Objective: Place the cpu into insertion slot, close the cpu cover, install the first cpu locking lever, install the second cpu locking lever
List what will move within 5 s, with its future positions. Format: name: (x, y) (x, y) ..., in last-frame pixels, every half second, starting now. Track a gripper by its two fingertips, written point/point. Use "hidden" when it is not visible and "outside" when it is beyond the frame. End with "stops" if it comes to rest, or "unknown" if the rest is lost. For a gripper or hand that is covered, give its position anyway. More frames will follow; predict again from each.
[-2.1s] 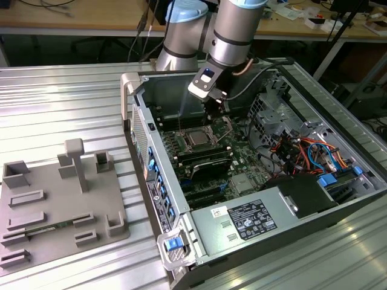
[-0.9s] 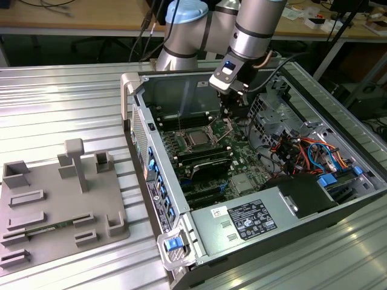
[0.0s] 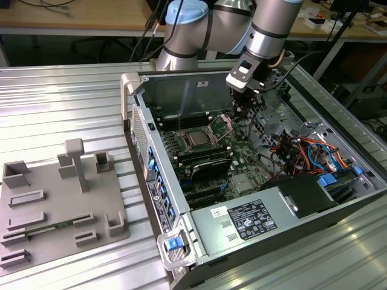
gripper: (238, 111)/(237, 111) (240, 112)/(240, 112) (238, 116)/(238, 116) (235, 118)/(235, 117) (232, 118)/(232, 118) (232, 118)/(232, 118) (232, 118)/(232, 118) (232, 118)/(232, 118) (231, 118)/(231, 118) (229, 119)/(229, 118) (227, 119)/(226, 119)

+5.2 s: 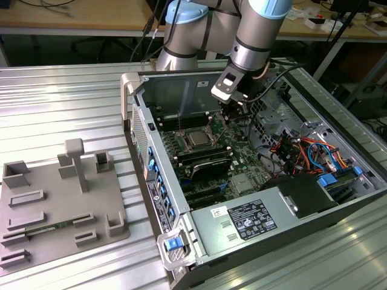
metal CPU socket cover: (216, 127) (215, 127) (213, 127) (209, 129) (205, 133) (201, 136) (198, 138) stops
gripper: (226, 119)/(226, 119) (224, 120)/(223, 120) (221, 120)/(221, 120) (219, 121)/(219, 121) (217, 121)/(217, 121) (216, 122)/(216, 121) (214, 122)/(213, 122) (211, 123)/(211, 123) stops

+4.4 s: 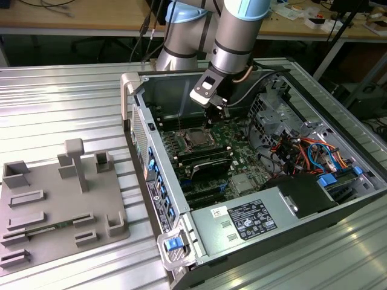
gripper: (210, 123)/(210, 123) (210, 123)/(210, 123) (209, 123)/(209, 123) (204, 125)/(204, 125) (200, 126)/(200, 126) (196, 129)/(196, 129) (194, 131)/(193, 130) stops

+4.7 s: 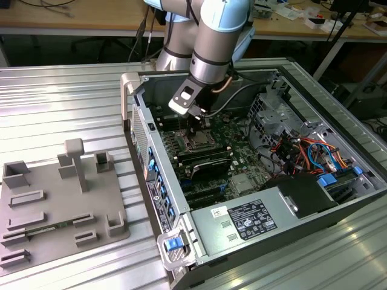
gripper: (193, 132)/(193, 132) (194, 131)/(194, 131) (199, 130)/(199, 130) (199, 130)/(199, 130) (199, 130)/(199, 130) (199, 130)/(199, 130) (200, 127)/(200, 126) (201, 123)/(201, 123) stops

